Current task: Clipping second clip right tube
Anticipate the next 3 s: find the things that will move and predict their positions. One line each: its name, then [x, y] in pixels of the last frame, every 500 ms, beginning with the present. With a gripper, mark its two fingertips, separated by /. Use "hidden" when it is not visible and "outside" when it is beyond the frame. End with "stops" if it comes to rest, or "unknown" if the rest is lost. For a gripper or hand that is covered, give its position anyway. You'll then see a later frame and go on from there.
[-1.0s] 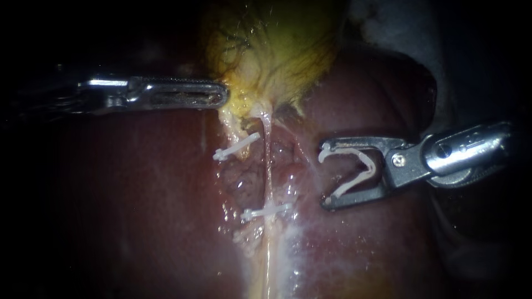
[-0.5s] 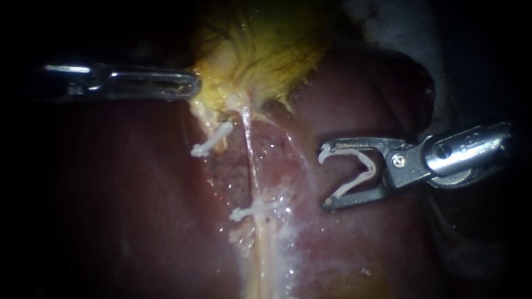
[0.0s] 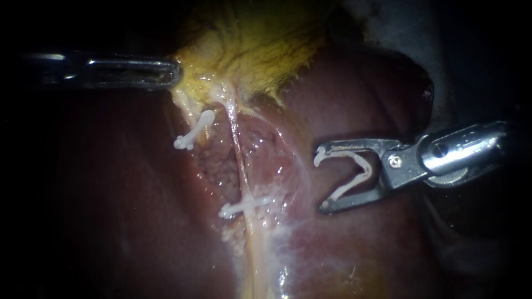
white surgical clip: [344, 176] [312, 177] [284, 180] [265, 189] [252, 202] [243, 207] [240, 207]
white surgical clip: [194, 130] [199, 130] [202, 133] stops
white surgical clip: [246, 206] [249, 206] [249, 208] [248, 212] [245, 218] [244, 224] [244, 228]
left gripper: [181, 74]/[180, 70] [187, 73]/[185, 69] [189, 75]/[188, 71] [191, 77]/[189, 73] stops
right gripper: [316, 149]/[320, 210] [285, 158]/[286, 216] [261, 162]/[259, 212] [241, 176]/[241, 219] [224, 196]/[230, 233] [212, 209]/[219, 232] [208, 214]/[212, 225]

